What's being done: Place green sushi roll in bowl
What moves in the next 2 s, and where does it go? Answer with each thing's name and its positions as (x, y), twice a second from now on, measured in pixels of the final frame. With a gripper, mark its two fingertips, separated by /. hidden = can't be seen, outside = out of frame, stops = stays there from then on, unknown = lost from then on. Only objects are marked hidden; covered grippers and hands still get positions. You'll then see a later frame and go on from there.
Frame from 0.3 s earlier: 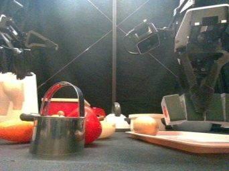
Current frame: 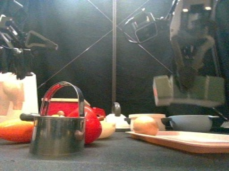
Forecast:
green sushi roll: (189, 91) (183, 95) (181, 99) (189, 107) (187, 109)
right gripper: (185, 92)/(186, 92) (179, 96)/(184, 95) (175, 100)/(184, 99) (184, 109)/(191, 108) (182, 112)/(190, 111)

